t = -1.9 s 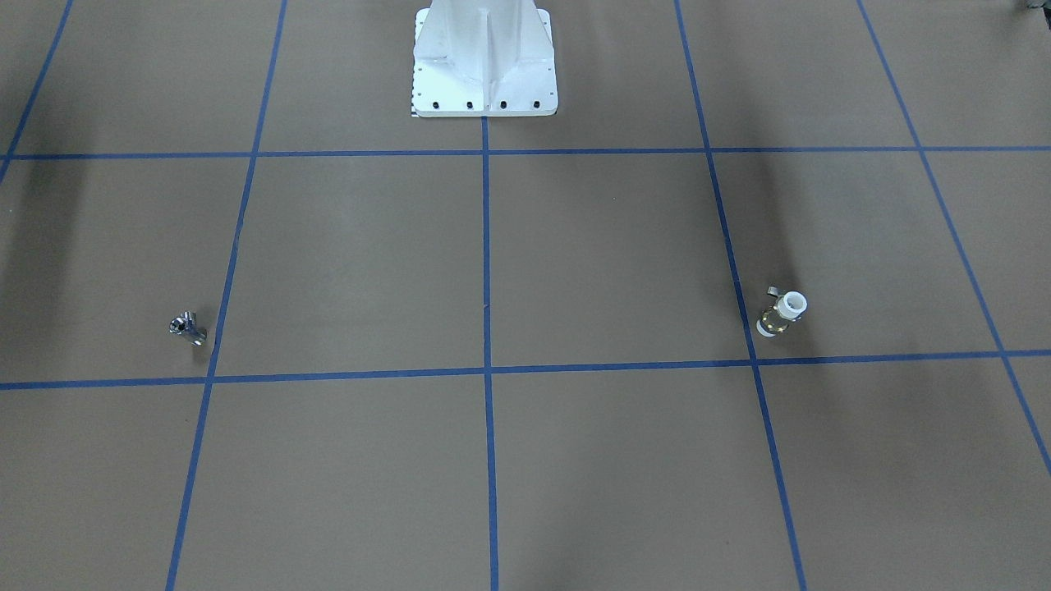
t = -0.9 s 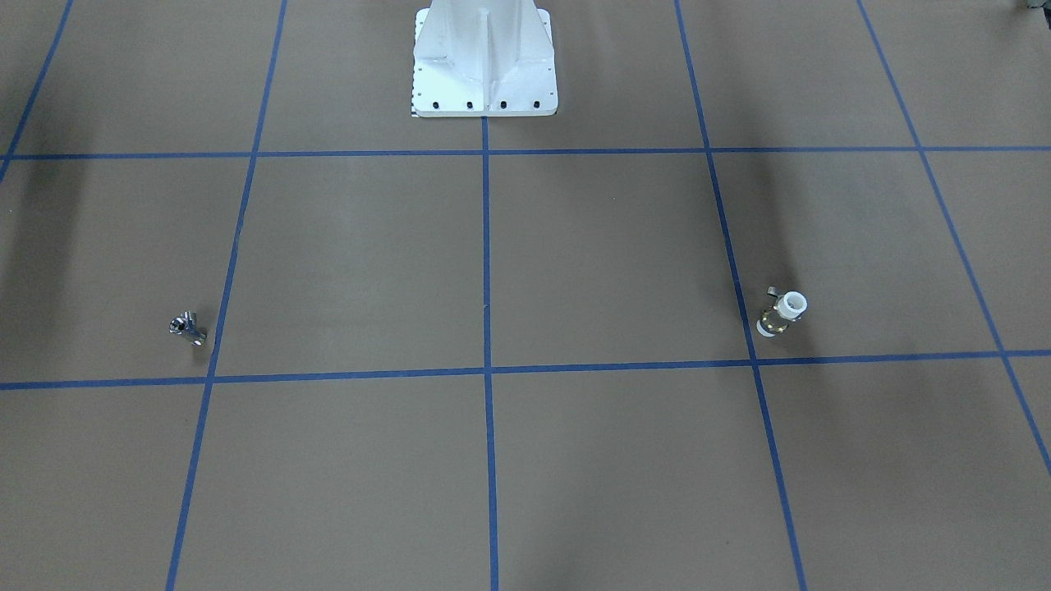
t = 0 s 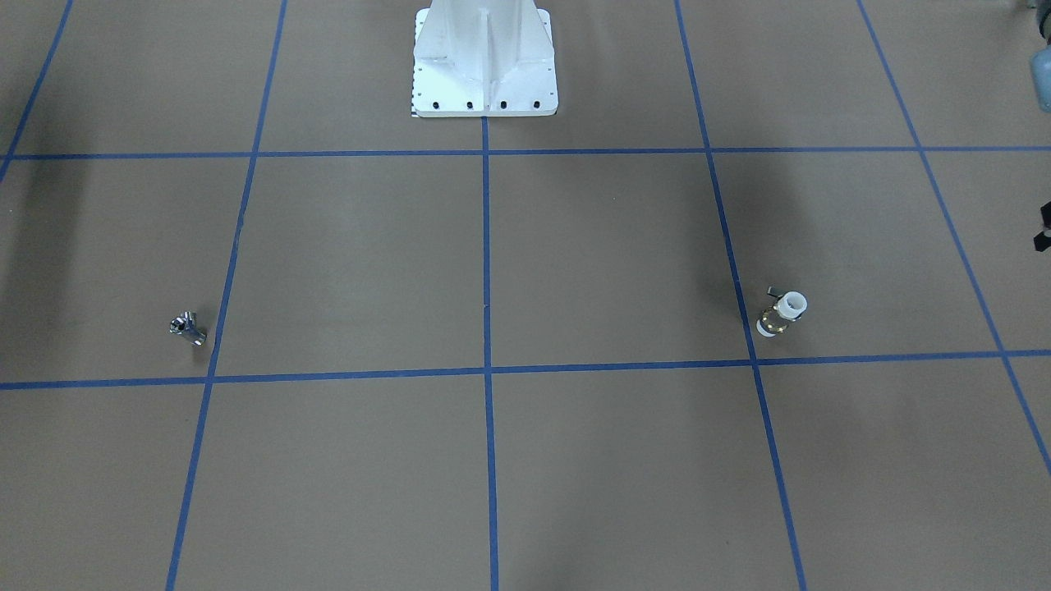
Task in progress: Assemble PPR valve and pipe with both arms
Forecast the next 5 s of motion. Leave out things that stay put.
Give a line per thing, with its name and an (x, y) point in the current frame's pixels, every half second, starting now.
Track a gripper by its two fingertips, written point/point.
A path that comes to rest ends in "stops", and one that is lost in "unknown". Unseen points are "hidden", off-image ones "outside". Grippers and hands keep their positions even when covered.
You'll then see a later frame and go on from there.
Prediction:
robot's left gripper: outside/(1045, 245) (967, 276)/(902, 265) (845, 271)/(785, 266) (809, 278)/(750, 276) (811, 286)/(752, 285) (811, 291)/(753, 290) (808, 300)/(753, 298) (801, 302)/(757, 301) (800, 303)/(762, 302) stops

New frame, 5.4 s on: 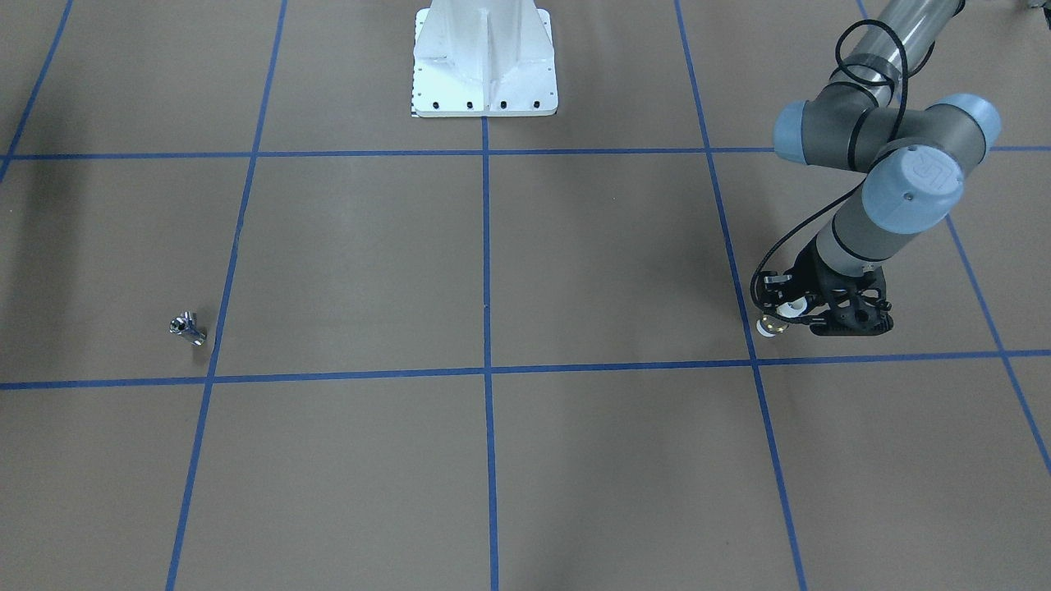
robot's left gripper: (801, 309)/(767, 309) (802, 311)/(772, 311) (788, 311)/(755, 314) (650, 281)/(615, 287) (524, 280)/(490, 286) (509, 302)/(477, 306) (504, 307)/(474, 311) (503, 307)/(473, 310) (507, 307)/(476, 310) (520, 303)/(460, 308) (542, 308)/(479, 311)

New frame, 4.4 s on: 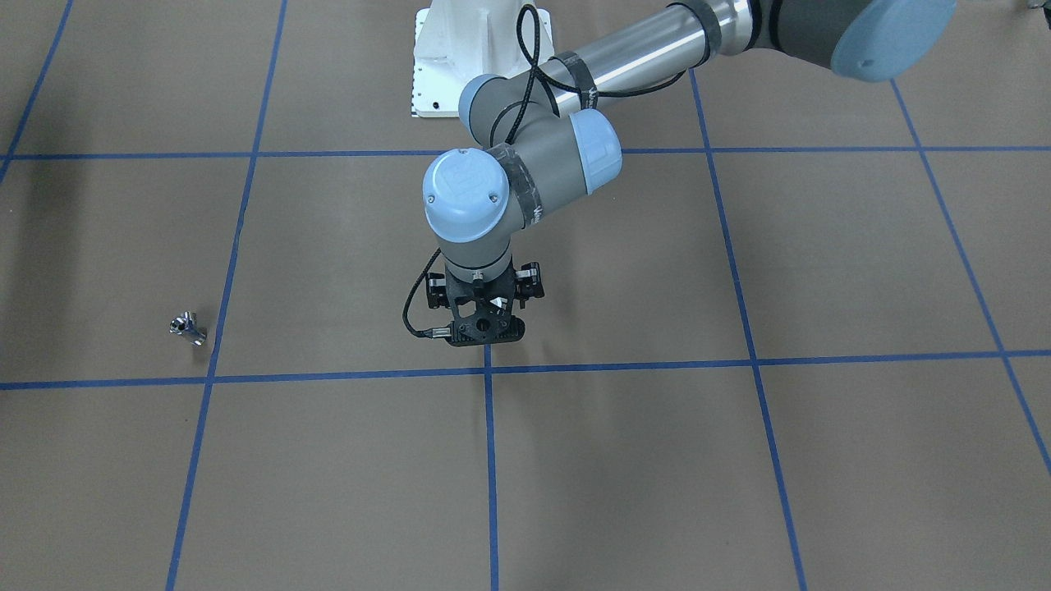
robot's left gripper: (520, 303)/(460, 308) (532, 308)/(470, 312) (654, 288)/(588, 283) (720, 277)/(651, 270) (729, 278)/(659, 272) stops
robot's right gripper: outside outside outside (139, 292)/(70, 307) (200, 300)/(137, 318) (220, 314)/(158, 330) (224, 317)/(165, 332) (224, 316)/(169, 330) (220, 318)/(176, 329) stops

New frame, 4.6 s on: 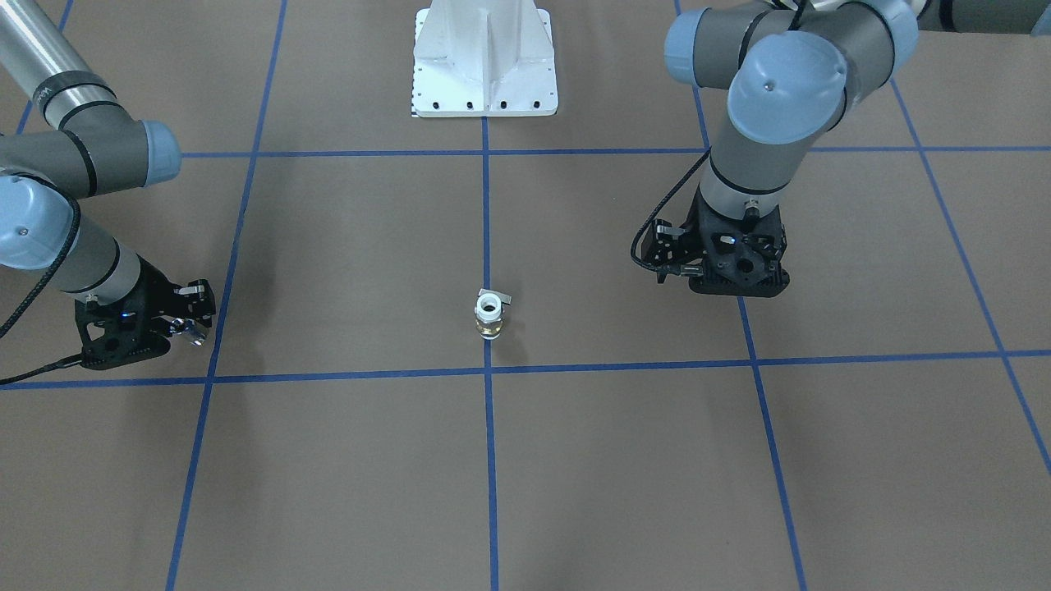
small chrome pipe fitting: (187, 327) (187, 327) (187, 327) (188, 327) (206, 333) (223, 339) (235, 343) hidden hidden hidden hidden
robot's left gripper: (732, 282)/(662, 277) (731, 282)/(662, 278) (731, 282)/(662, 278) (732, 282)/(663, 278) (733, 282)/(664, 278) (755, 280)/(685, 272) (792, 287)/(724, 277) (800, 292)/(732, 282) stops
robot's right gripper: (217, 319)/(181, 328) (216, 321)/(182, 329) (213, 321)/(184, 329) (208, 324)/(190, 328) (189, 333)/(170, 338) (241, 341)/(220, 342) (400, 324)/(379, 322) (487, 301)/(468, 299) (505, 295)/(486, 293) stops

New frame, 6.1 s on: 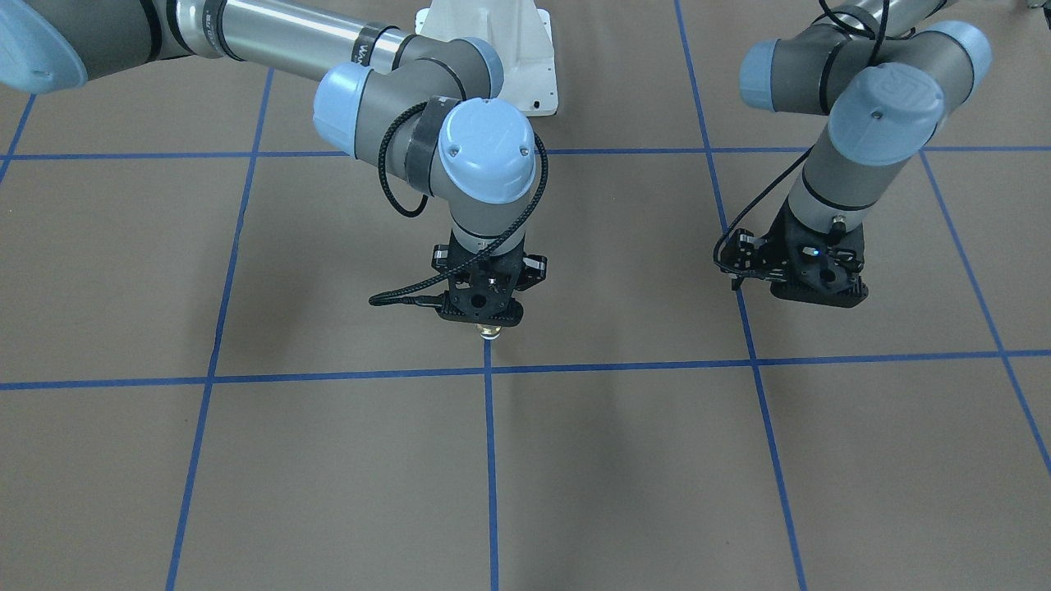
robot's right gripper: (501, 292)/(483, 290) (499, 293)/(481, 291) (500, 293)/(481, 291) (501, 292)/(483, 290) (501, 292)/(482, 290) (500, 293)/(482, 291) (502, 295)/(483, 293) (502, 298)/(483, 296) (508, 298)/(474, 295) (519, 297)/(458, 292) (517, 298)/(458, 293)

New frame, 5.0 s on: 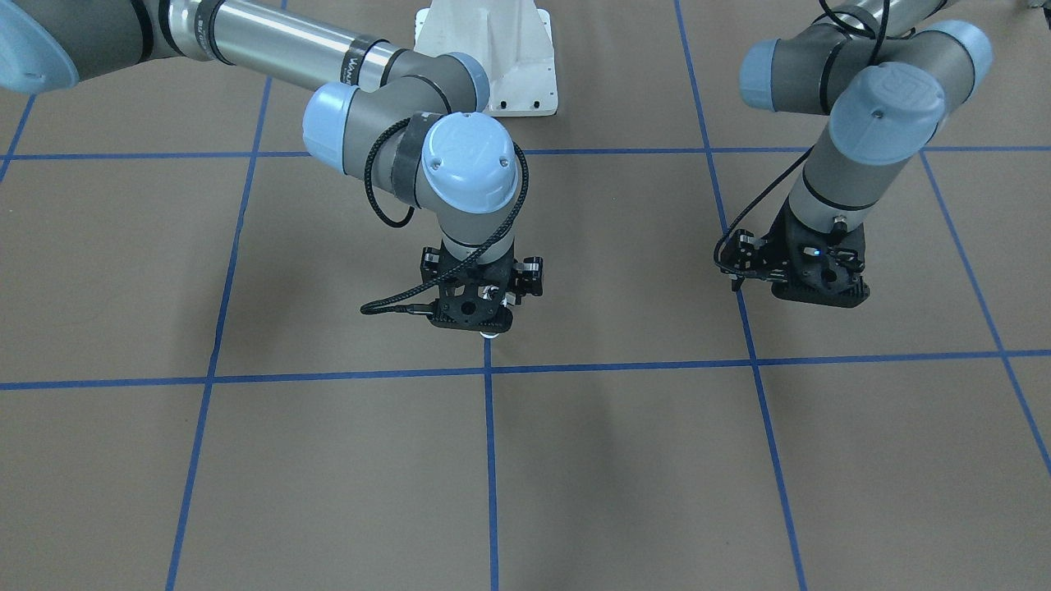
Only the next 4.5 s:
robot's left gripper: (804, 295)/(737, 286) (806, 296)/(739, 287) (808, 295)/(741, 286) (860, 285)/(788, 277) (1049, 257)/(974, 239) outside outside outside stops
robot's right gripper: (517, 298)/(458, 293) (519, 297)/(460, 292) (528, 282)/(461, 279) (355, 276)/(278, 273) (37, 280)/outside outside outside outside outside outside

